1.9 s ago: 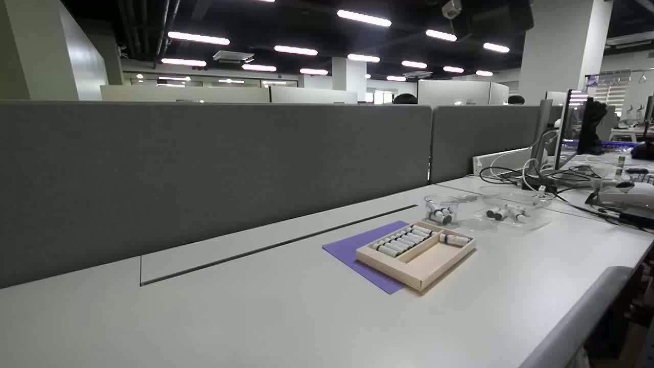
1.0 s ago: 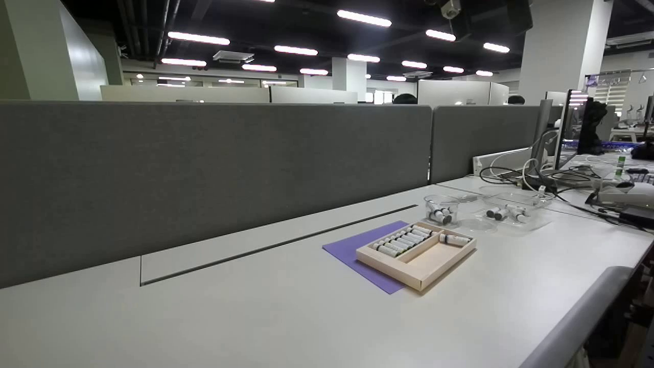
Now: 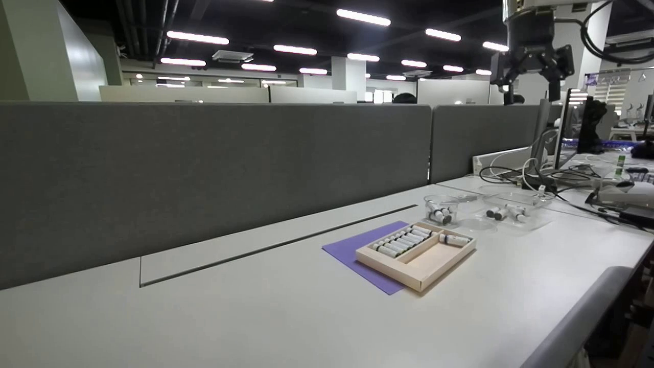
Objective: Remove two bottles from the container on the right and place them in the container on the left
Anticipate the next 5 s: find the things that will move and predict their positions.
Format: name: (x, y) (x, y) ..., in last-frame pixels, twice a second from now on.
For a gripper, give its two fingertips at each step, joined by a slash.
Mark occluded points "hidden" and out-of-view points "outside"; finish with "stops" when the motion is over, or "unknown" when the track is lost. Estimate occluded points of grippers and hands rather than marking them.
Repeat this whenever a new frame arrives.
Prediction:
gripper: (552, 101)/(510, 105) (548, 102)/(507, 106) (535, 106)/(496, 109) (519, 128)/(485, 129) (536, 138)/(503, 140) (533, 137)/(500, 139) (522, 154)/(491, 155) (513, 177)/(483, 175) (524, 185)/(494, 181) (533, 189)/(502, 185) (531, 197)/(501, 193)

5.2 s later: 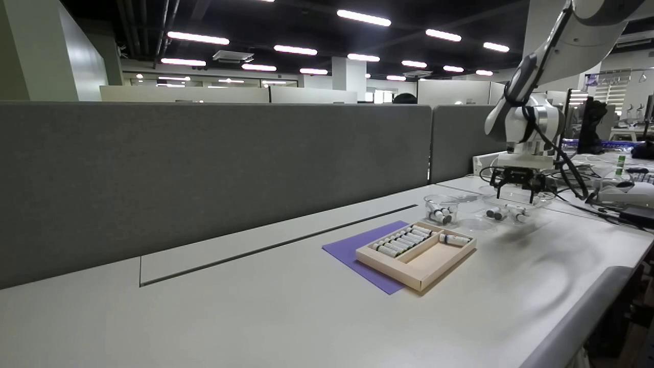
small white bottle with dark cap: (502, 215) (502, 215) (507, 216) (518, 218) (516, 216) (499, 204) (481, 192) (463, 184) (444, 191) (431, 198) (430, 203)
small white bottle with dark cap: (516, 215) (517, 215) (524, 216) (526, 217) (524, 215) (506, 203) (488, 191) (469, 182) (450, 189) (436, 195) (436, 197)
gripper: (529, 202)/(499, 198) (530, 209)/(501, 204) (535, 215)/(505, 210) (529, 219)/(514, 217) (527, 217)/(513, 215) (517, 198)/(503, 197) (501, 187)/(487, 185) (470, 185)/(457, 183) (449, 189)/(437, 187) (437, 198)/(425, 196) (442, 194)/(418, 189)

